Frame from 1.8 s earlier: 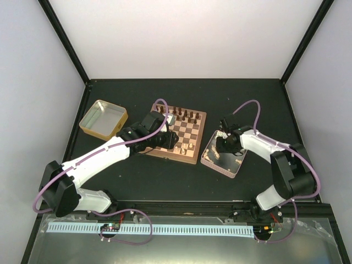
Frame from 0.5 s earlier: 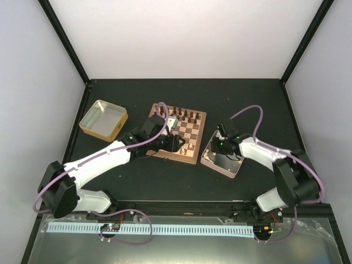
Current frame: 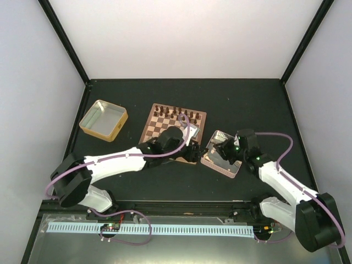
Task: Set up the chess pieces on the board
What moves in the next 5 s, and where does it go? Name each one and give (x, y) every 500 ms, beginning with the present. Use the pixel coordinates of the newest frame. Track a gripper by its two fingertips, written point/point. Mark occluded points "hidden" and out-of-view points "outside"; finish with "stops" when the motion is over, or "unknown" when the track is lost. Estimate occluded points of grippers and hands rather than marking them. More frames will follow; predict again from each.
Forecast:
light wooden chess piece: (213, 149) (209, 154) (208, 153) hidden hidden hidden hidden hidden hidden hidden (170, 148)
left gripper: (206, 153)/(208, 148) (208, 160)/(212, 153) (208, 156)/(210, 153) (186, 143)/(188, 140) (169, 143)/(171, 140) (169, 146)/(171, 143) (169, 149)/(172, 146) (169, 145)/(171, 142) (169, 141)/(170, 138) (169, 137)/(170, 134) (168, 134)/(170, 131)
right gripper: (213, 145)/(215, 148) (210, 150)/(210, 156) (211, 149)/(212, 155) (216, 134)/(220, 143) (219, 132)/(224, 140) (220, 133)/(224, 141) (221, 134)/(224, 141) (219, 135)/(222, 142) (217, 136)/(220, 143) (215, 137)/(218, 144) (214, 138)/(216, 144)

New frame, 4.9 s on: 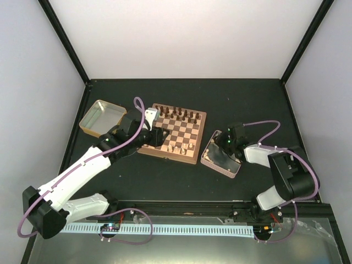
light wooden chess piece: (215, 142) hidden hidden hidden hidden hidden hidden hidden hidden hidden (204, 133)
left gripper: (168, 134)/(169, 131) (169, 135)/(170, 131) (170, 135)/(171, 132) (170, 135)/(171, 132) (171, 135)/(172, 132) (171, 136)/(172, 132) (172, 136)/(173, 133) (172, 136)/(173, 133) (172, 136)/(173, 133) (172, 136)/(173, 133) (179, 134)/(180, 132)
right gripper: (214, 138)/(217, 144) (213, 139)/(215, 145) (212, 139)/(214, 146) (211, 140)/(212, 147) (209, 141)/(211, 147) (208, 141)/(210, 148) (208, 140)/(209, 147) (209, 138)/(210, 144) (207, 139)/(209, 144) (206, 139)/(208, 142) (204, 135)/(204, 137)

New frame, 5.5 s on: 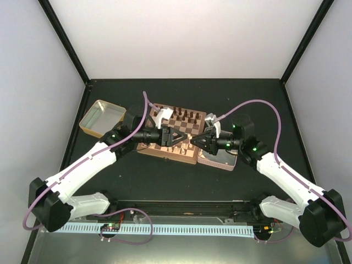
left gripper: (187, 137)/(188, 135) (190, 141)/(190, 138) (177, 141)/(177, 138) (162, 141)/(163, 138) (164, 145)/(165, 142) (164, 148)/(164, 145) (163, 149)/(164, 146) (164, 147)/(165, 144) (164, 148)/(165, 145) (162, 147)/(163, 144) (160, 147)/(162, 144)
right gripper: (191, 139)/(190, 141) (190, 141)/(189, 144) (193, 138)/(195, 145) (197, 135)/(202, 145) stops

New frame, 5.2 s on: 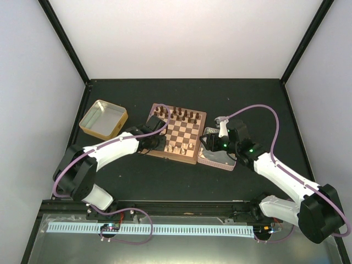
left gripper: (159, 147)/(161, 144) (159, 147)/(161, 144) (159, 146)/(161, 143) (159, 146)/(161, 143) (159, 147)/(161, 144) (159, 147)/(161, 144) (159, 148)/(161, 144) (159, 148)/(161, 143) (163, 144)/(165, 139) (167, 139)/(169, 135) (171, 134)/(173, 130)
right gripper: (199, 136)/(205, 146) (199, 136)/(205, 146) (200, 136)/(205, 146) (201, 135)/(206, 145) (202, 135)/(207, 145) (202, 135)/(207, 145) (202, 135)/(207, 145) (202, 135)/(207, 145) (202, 138)/(206, 147) (202, 142)/(205, 148) (201, 145)/(204, 150)

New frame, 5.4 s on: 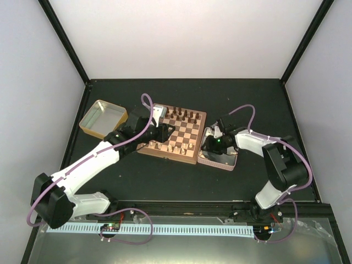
light wooden chess piece: (203, 157) (207, 156) (210, 155) (210, 155) (209, 154) (209, 153) (211, 148) (212, 140) (207, 147) stops
light wooden chess piece: (201, 152) (203, 151) (206, 151) hidden hidden hidden hidden (209, 145) hidden hidden hidden
left gripper: (174, 131)/(175, 127) (174, 132)/(175, 128) (174, 132)/(175, 129) (174, 133)/(175, 129) (174, 133)/(175, 129) (174, 133)/(175, 129) (180, 138)/(181, 134) (191, 145)/(192, 141) (205, 154)/(203, 148) (208, 153)/(203, 147) (208, 151)/(203, 146)
right gripper: (201, 147)/(203, 151) (205, 146)/(207, 150) (208, 144)/(210, 149) (207, 145)/(210, 149) (204, 148)/(210, 151) (205, 149)/(211, 151) (208, 145)/(212, 147) (210, 137)/(213, 141) (207, 142)/(209, 148) stops

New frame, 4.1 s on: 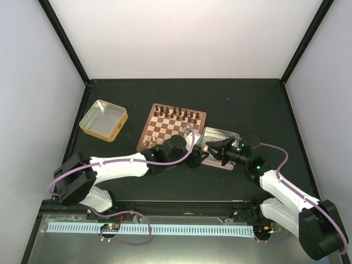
light wooden chess piece: (206, 148) (205, 147) (205, 147) hidden hidden hidden hidden hidden hidden hidden (164, 146)
left gripper: (208, 156)/(205, 150) (208, 153)/(203, 147) (207, 150)/(203, 146) (195, 146)/(195, 143) (180, 144)/(182, 140) (172, 146)/(174, 142) (163, 148)/(165, 145) (163, 148)/(165, 144) (163, 148)/(166, 144) (162, 144)/(166, 140) (160, 139)/(163, 134)
right gripper: (206, 143)/(208, 149) (206, 142)/(208, 149) (206, 142)/(208, 149) (208, 138)/(211, 147) (211, 133)/(216, 144) (213, 134)/(218, 144) (214, 135)/(220, 144) (214, 136)/(220, 144) (214, 136)/(219, 144) (213, 136)/(218, 144) (211, 137)/(215, 144)

